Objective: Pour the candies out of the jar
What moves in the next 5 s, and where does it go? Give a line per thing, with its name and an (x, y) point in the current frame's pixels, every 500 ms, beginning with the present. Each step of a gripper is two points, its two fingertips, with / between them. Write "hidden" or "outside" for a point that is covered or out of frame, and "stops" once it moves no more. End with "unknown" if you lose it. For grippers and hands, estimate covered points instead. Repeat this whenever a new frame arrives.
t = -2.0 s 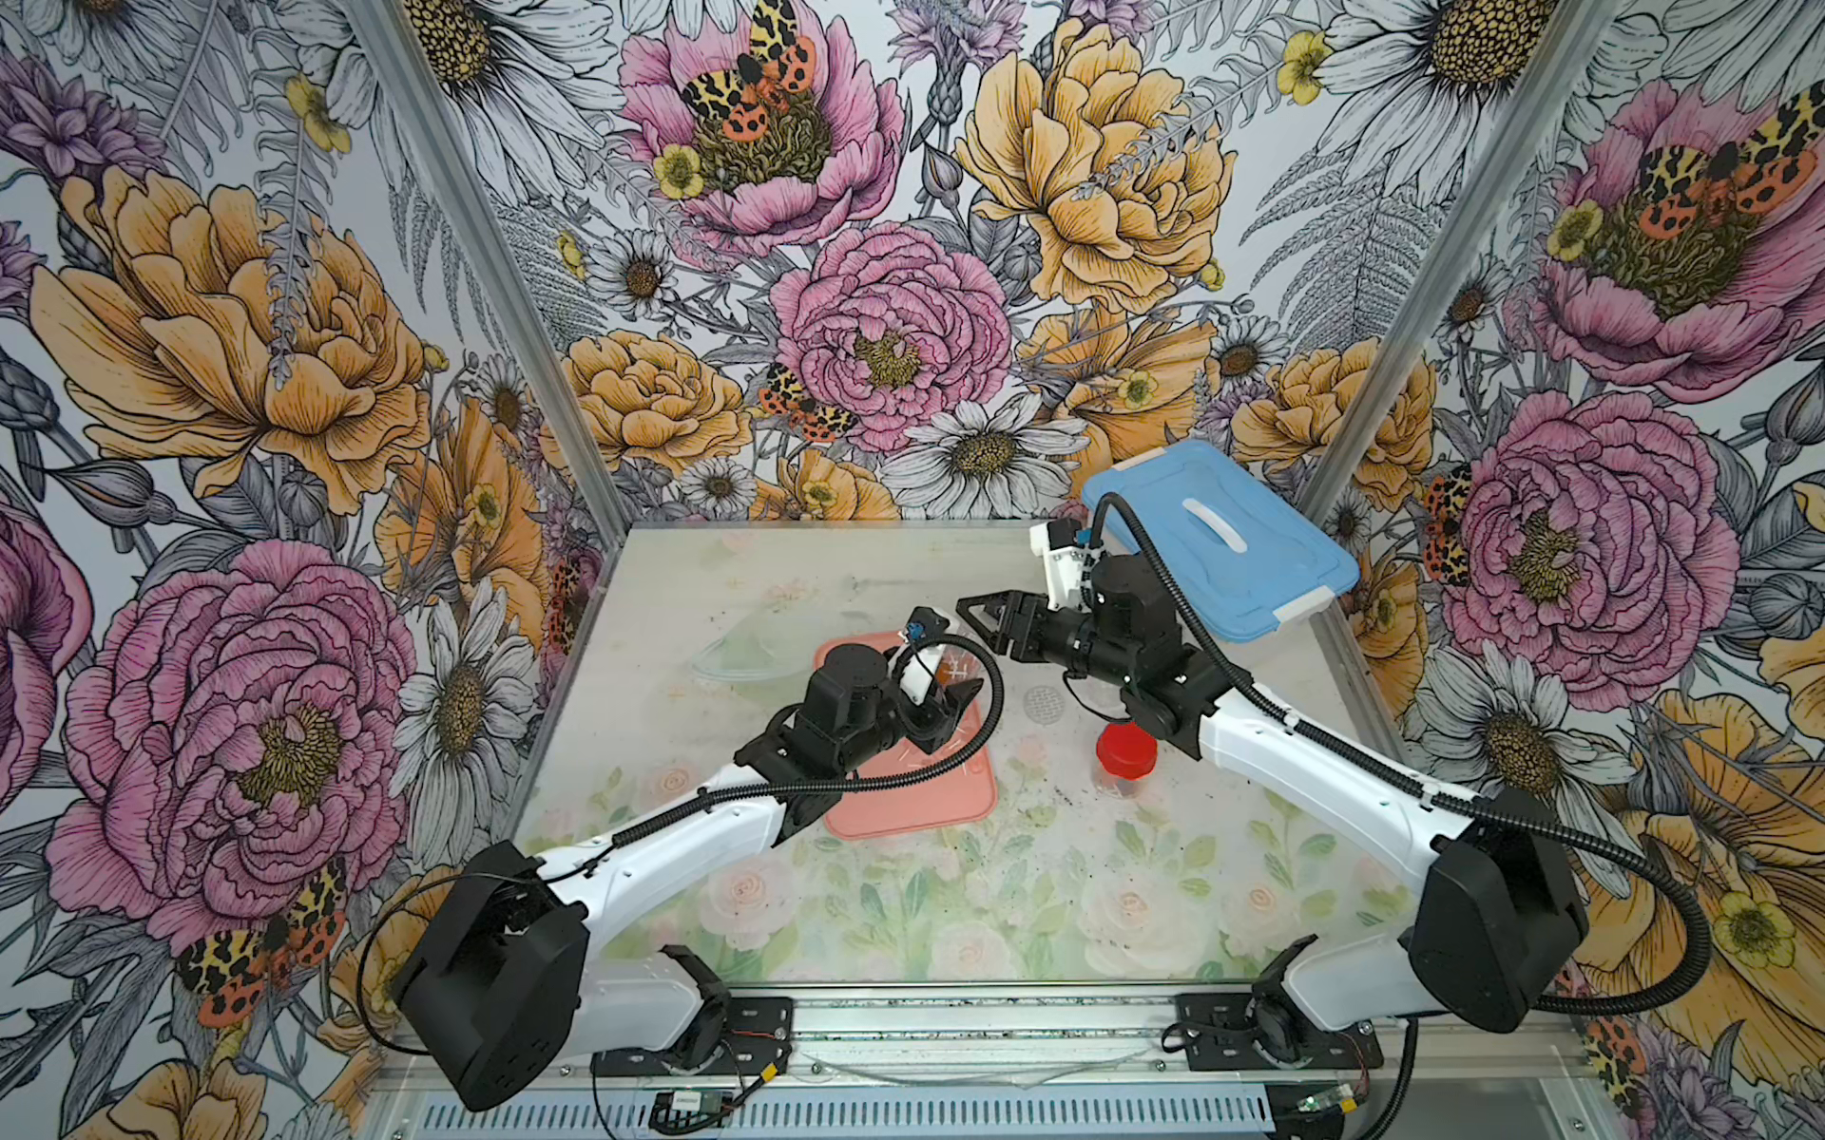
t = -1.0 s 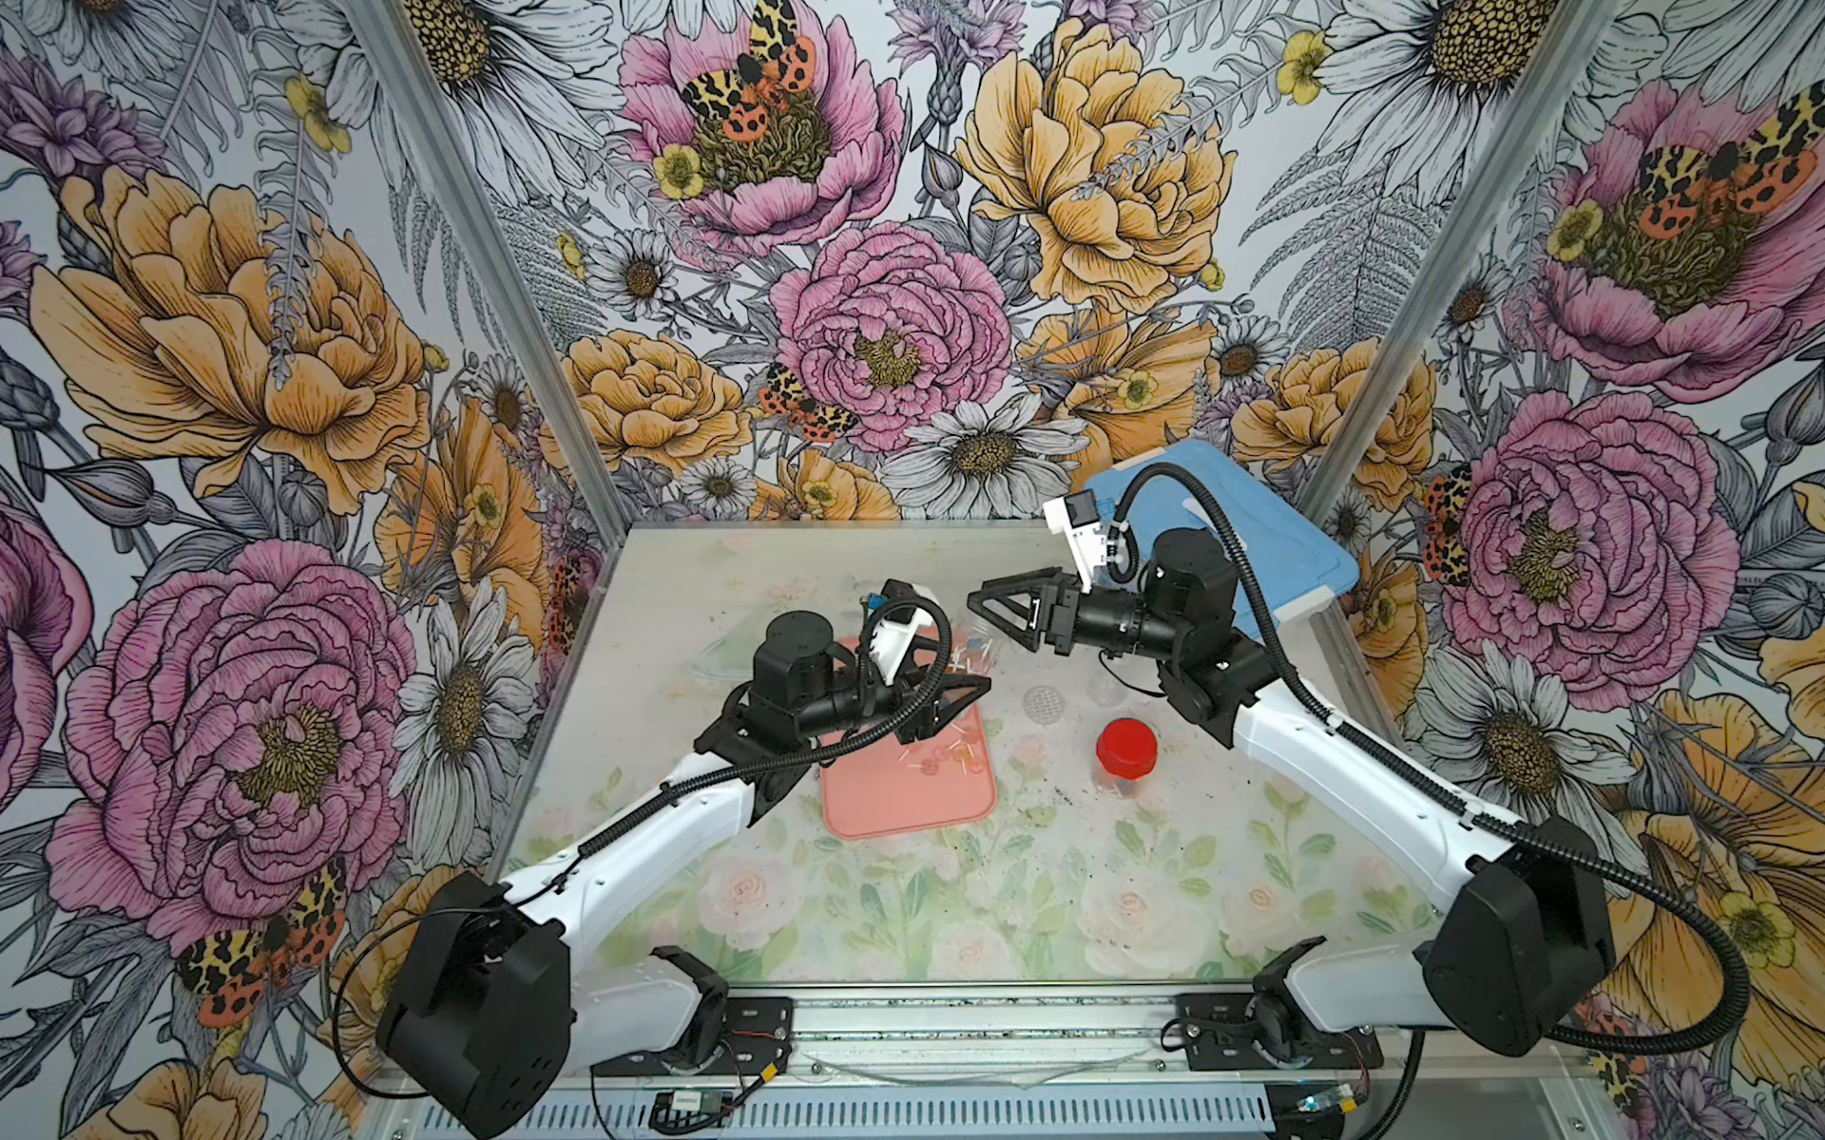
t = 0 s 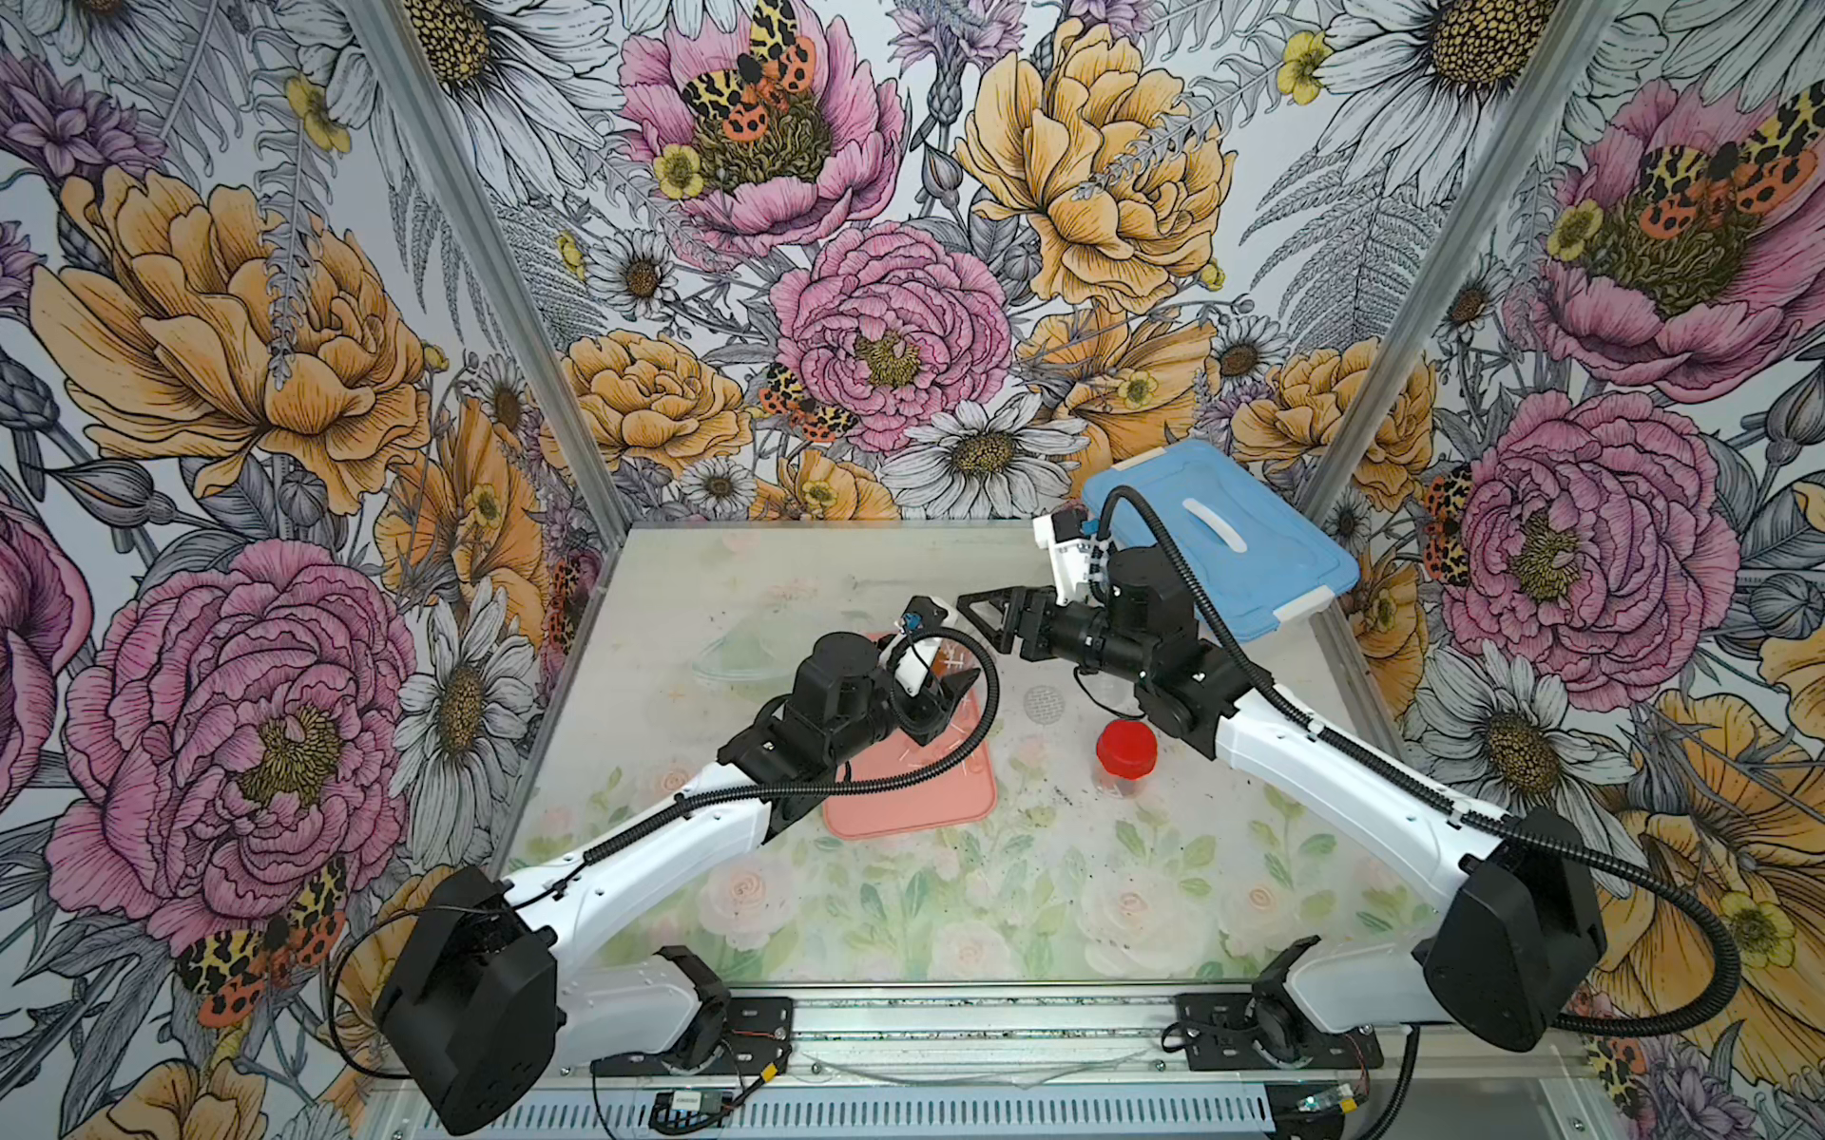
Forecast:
robot's right gripper: (961, 601)/(993, 601) (959, 601)/(983, 600) (966, 603)/(978, 590) (995, 572)/(1021, 569) (974, 590)/(1004, 592) (969, 593)/(991, 595) (968, 597)/(978, 585) (981, 581)/(993, 573) (971, 598)/(1000, 598) (963, 602)/(989, 605) (960, 602)/(979, 602)

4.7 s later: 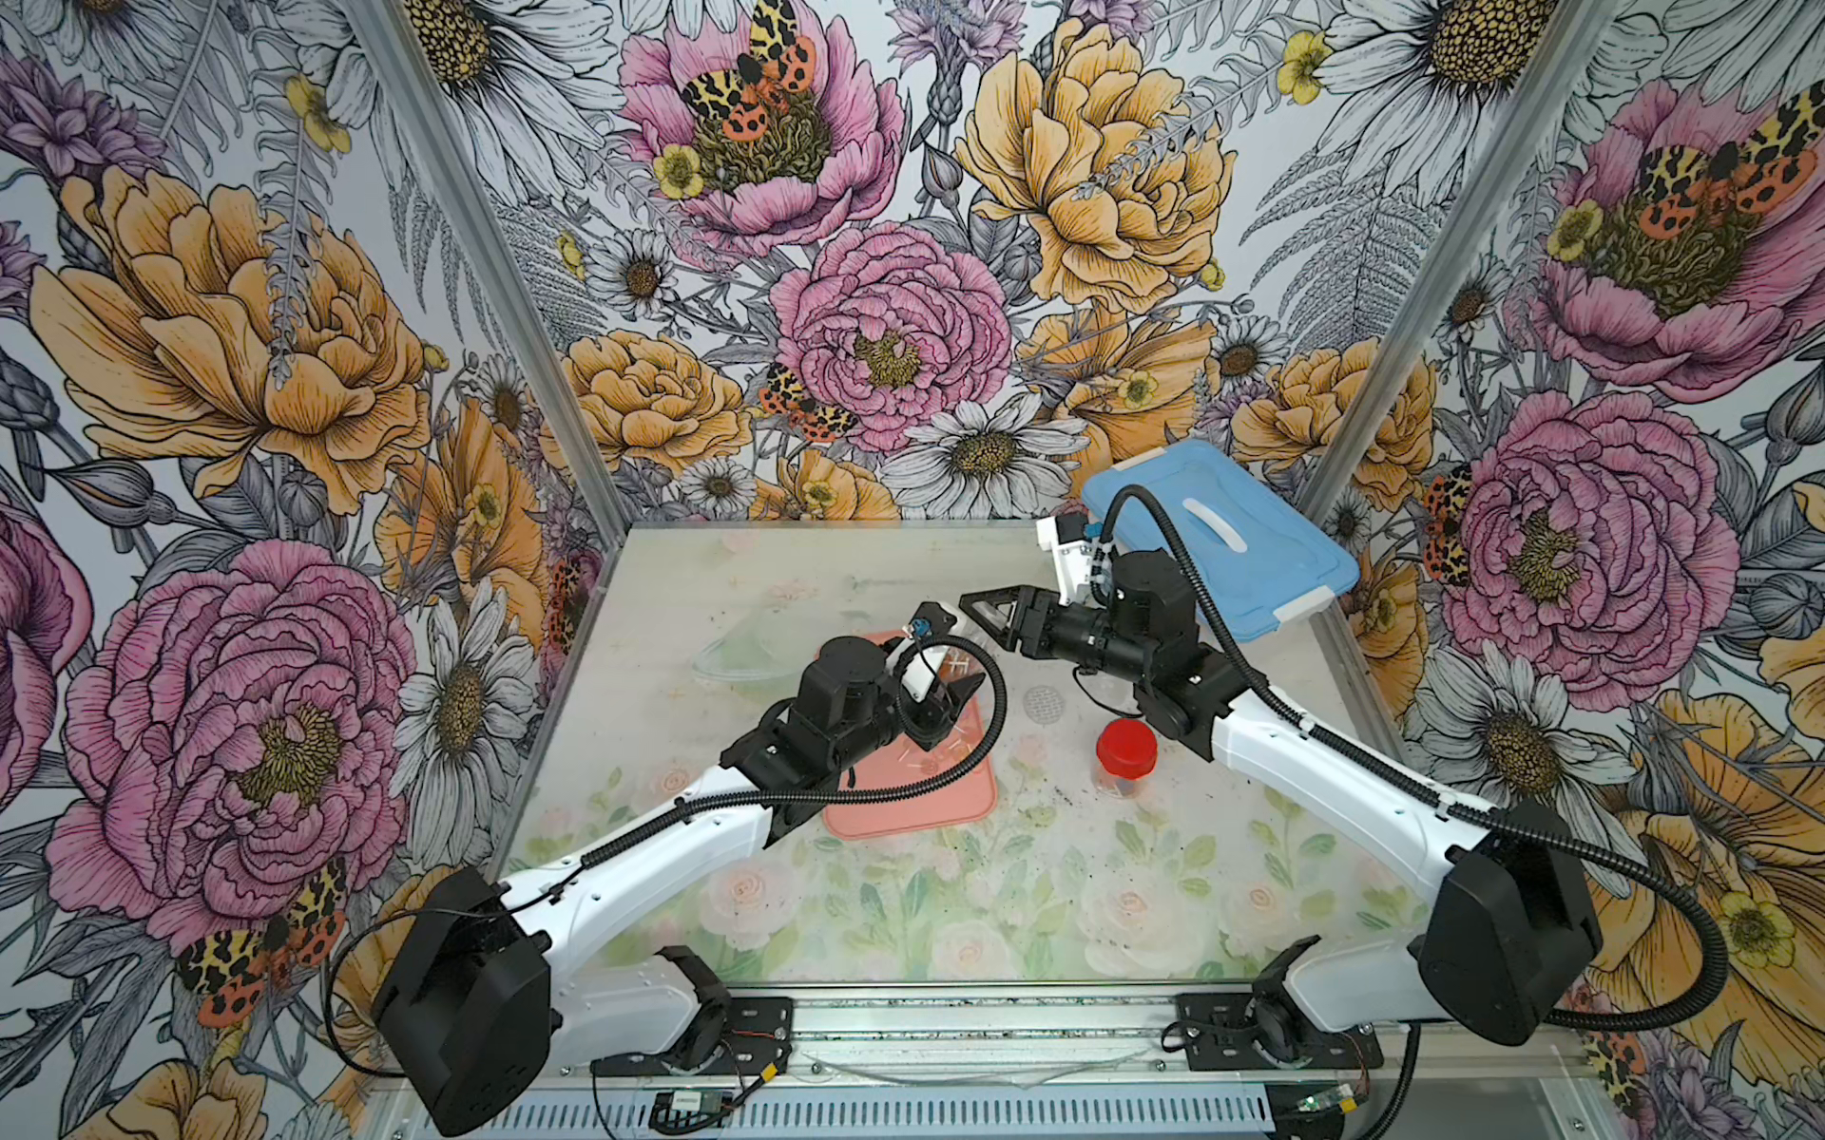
robot's right gripper: (964, 600)/(985, 603) (958, 602)/(970, 593) (974, 597)/(987, 580) (991, 578)/(1024, 579) (966, 603)/(998, 607) (964, 604)/(985, 605) (962, 604)/(967, 589) (982, 580)/(1008, 573) (968, 591)/(999, 590) (967, 595)/(989, 594) (969, 609)/(977, 594)

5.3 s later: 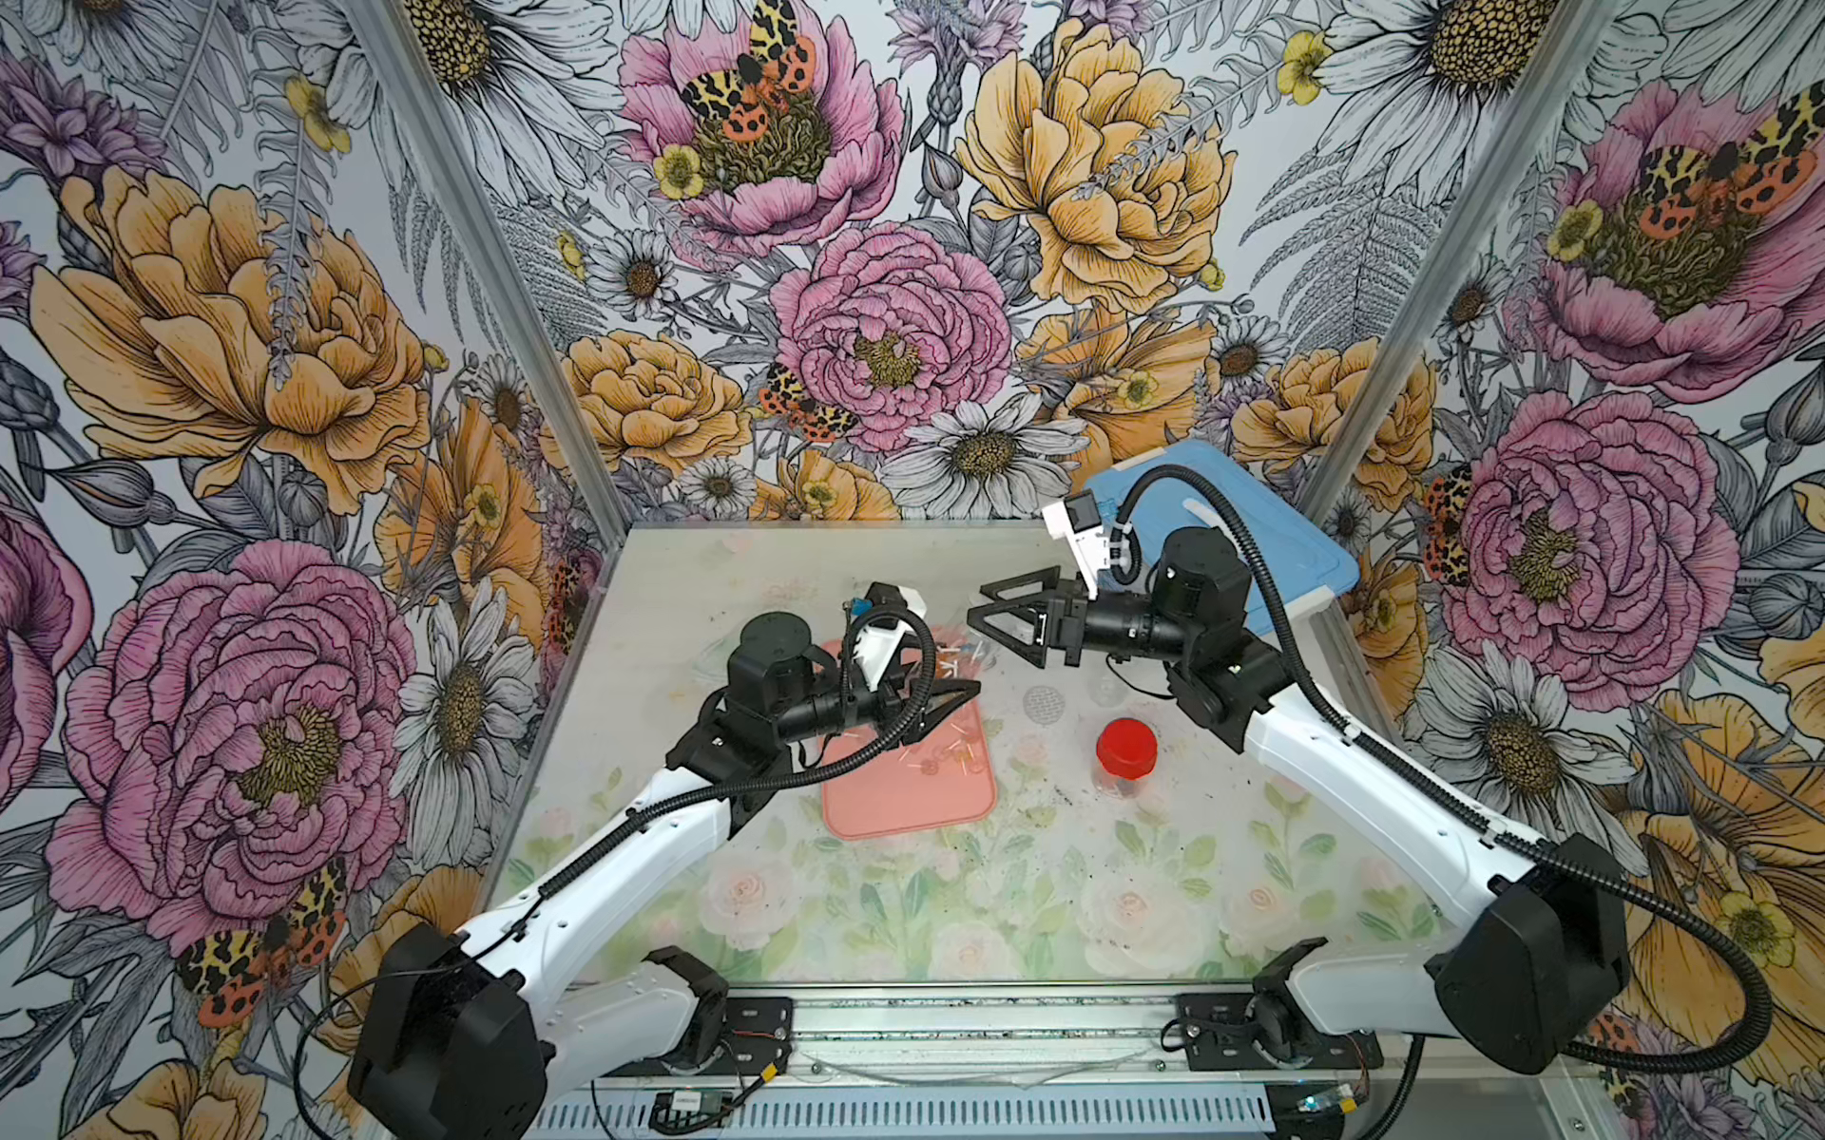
robot's right gripper: (971, 613)/(985, 591) (1001, 589)/(1025, 581) (962, 600)/(996, 601) (965, 591)/(984, 594) (963, 613)/(973, 603) (968, 617)/(977, 602) (974, 619)/(993, 595) (987, 596)/(1016, 578) (973, 604)/(999, 587) stops

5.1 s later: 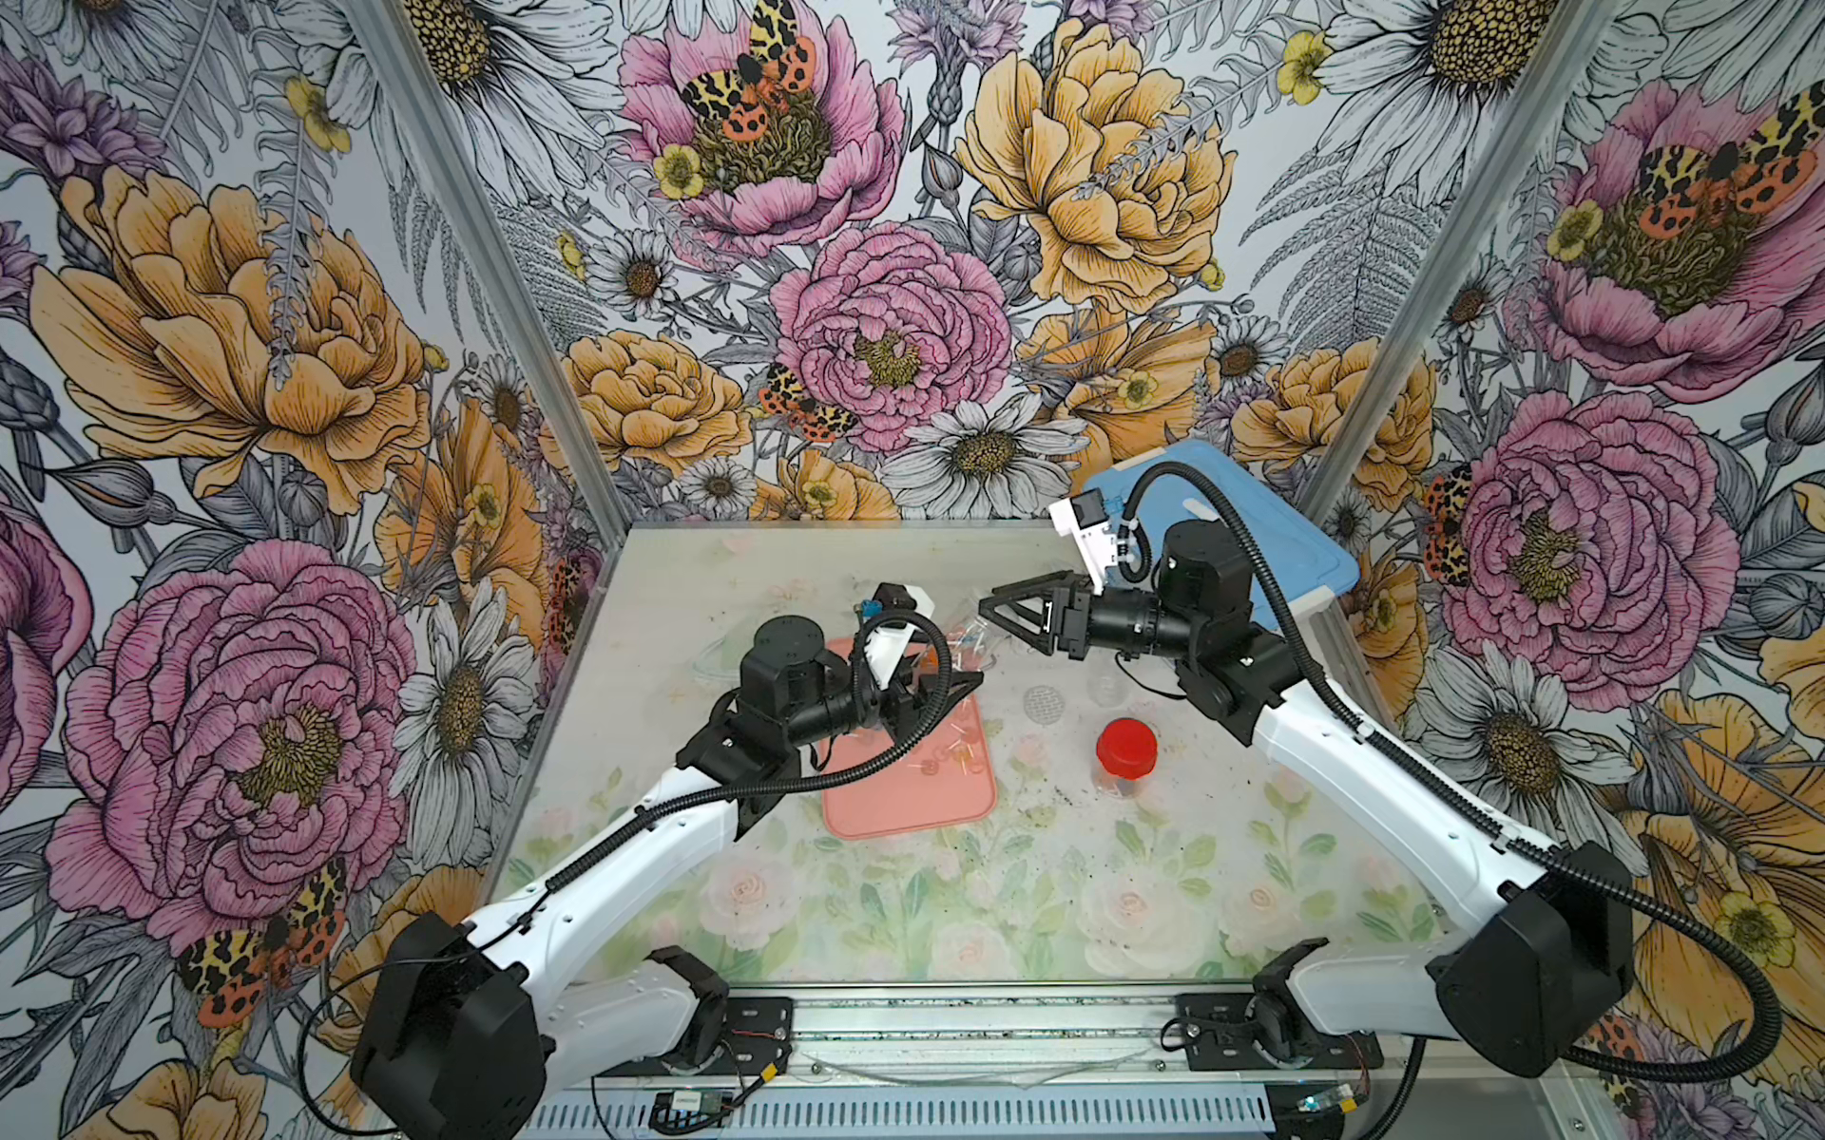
clear candy jar: (958, 655) (964, 653) (961, 655) (902, 672) (863, 663) (861, 659) (861, 663) (868, 691) (868, 740) (863, 762) (867, 771)
white jar lid: (990, 621) (995, 618) (995, 618) (1022, 632) (1015, 722) (1025, 751) stops
colorful candies: (941, 670) (944, 670) (941, 670) (888, 686) (853, 680) (853, 676) (853, 680) (862, 704) hidden hidden (890, 769)
robot's left gripper: (953, 643)/(979, 676) (958, 646)/(983, 678) (955, 654)/(981, 684) (902, 674)/(933, 696) (862, 668)/(897, 683) (856, 664)/(892, 678) (855, 676)/(891, 690) (866, 708)/(903, 718) (871, 749)/(909, 758) (866, 760)/(904, 774) (859, 768)/(896, 787)
robot's right gripper: (983, 604)/(996, 595) (983, 610)/(1000, 598) (988, 611)/(1014, 589) (1009, 616)/(1040, 600) (998, 712)/(1031, 699) (1010, 747)/(1043, 737) (1001, 751)/(1050, 737) (996, 658)/(1062, 651) (1023, 658)/(1088, 663) stops

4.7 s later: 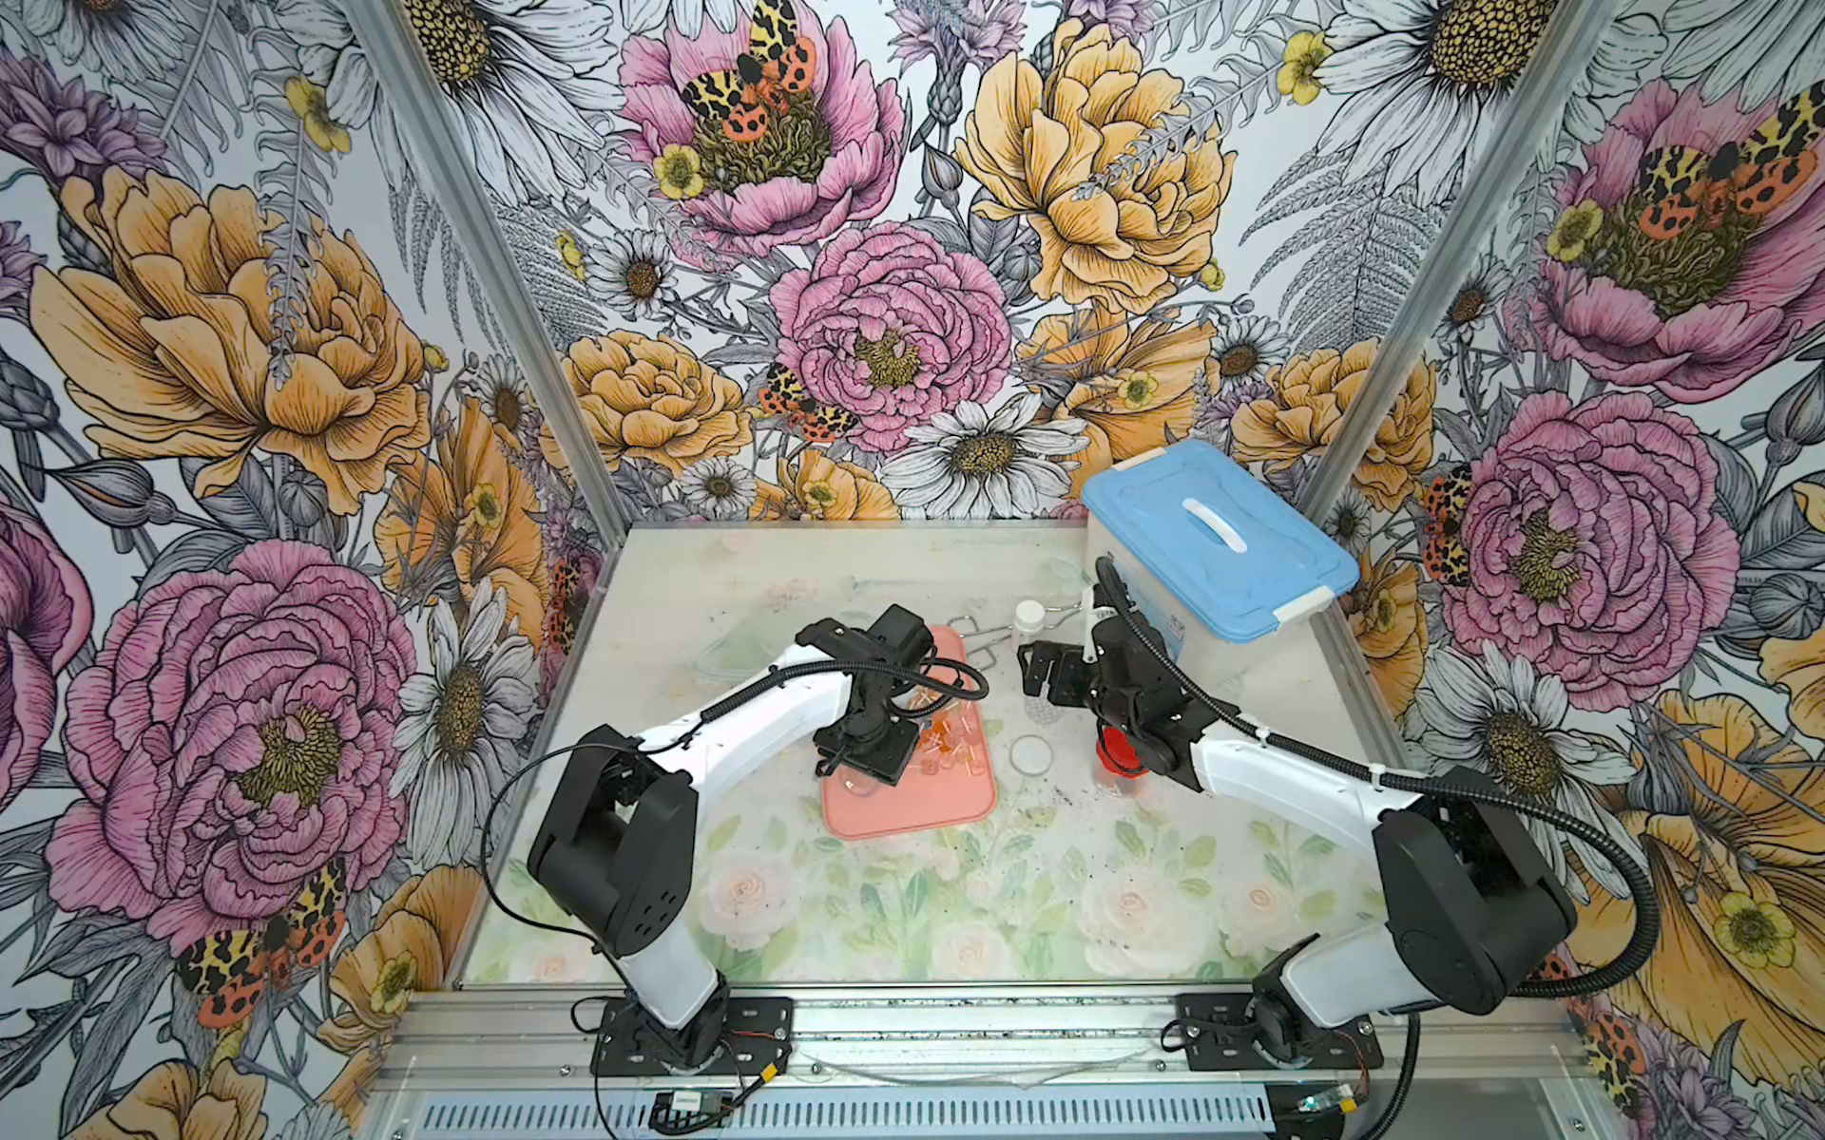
clear candy jar: (861, 764) (870, 775) (861, 755) (908, 688) (960, 633) (982, 658) (995, 650) (1049, 624) (1090, 652) (1061, 650) (1054, 652)
robot's left gripper: (856, 761)/(895, 777) (860, 769)/(897, 791) (853, 751)/(889, 772) (902, 659)/(939, 675) (967, 651)/(997, 677) (977, 649)/(1006, 680) (976, 650)/(1006, 681) (917, 647)/(975, 686) (830, 662)/(898, 668) stops
robot's right gripper: (1021, 650)/(1084, 658) (1018, 647)/(1079, 655) (1023, 645)/(1083, 654) (1019, 620)/(1061, 622) (1010, 611)/(1033, 604) (1004, 623)/(1011, 618) (1002, 621)/(1006, 618) (1035, 605)/(1051, 606) (1082, 620)/(1116, 615) (1048, 625)/(1083, 612) (1045, 626)/(1080, 615)

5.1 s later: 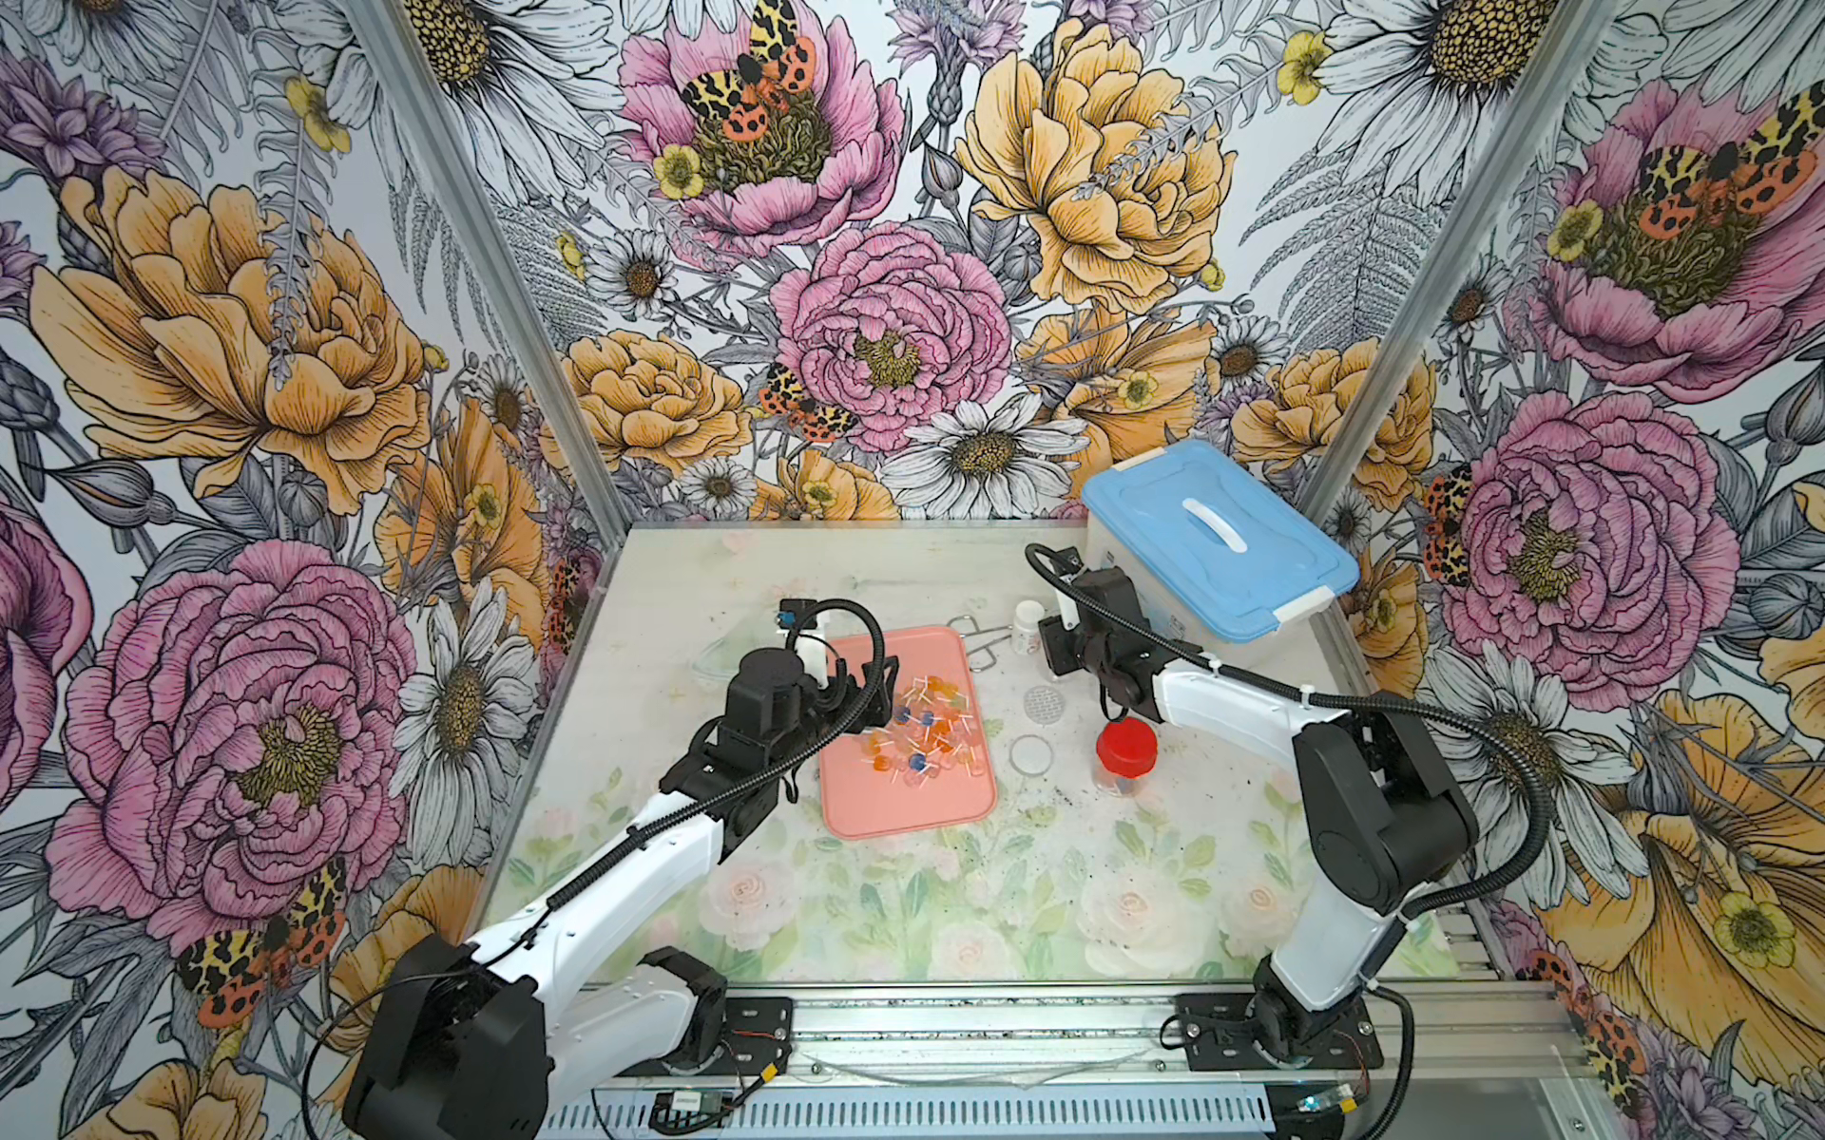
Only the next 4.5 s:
candy jar with red lid: (1123, 755) (1123, 755) (1123, 755) (1123, 755) (1123, 755) (1122, 755) (1076, 712) (1007, 672) (979, 677) (978, 679)
robot's left gripper: (827, 659)/(894, 662) (826, 661)/(893, 665) (861, 672)/(929, 686) (939, 664)/(1006, 694) (940, 664)/(1006, 695) (926, 663)/(993, 693) (874, 659)/(939, 676) (911, 659)/(965, 700) (953, 657)/(1001, 711) (954, 660)/(1000, 713)
robot's right gripper: (1044, 626)/(1078, 615) (1040, 629)/(1077, 618) (1054, 618)/(1104, 608) (1102, 722)/(1157, 719) (1105, 748)/(1165, 744) (1100, 744)/(1153, 740) (1078, 713)/(1123, 711) (1004, 641)/(1039, 640) (980, 661)/(1011, 660) (983, 661)/(1012, 658)

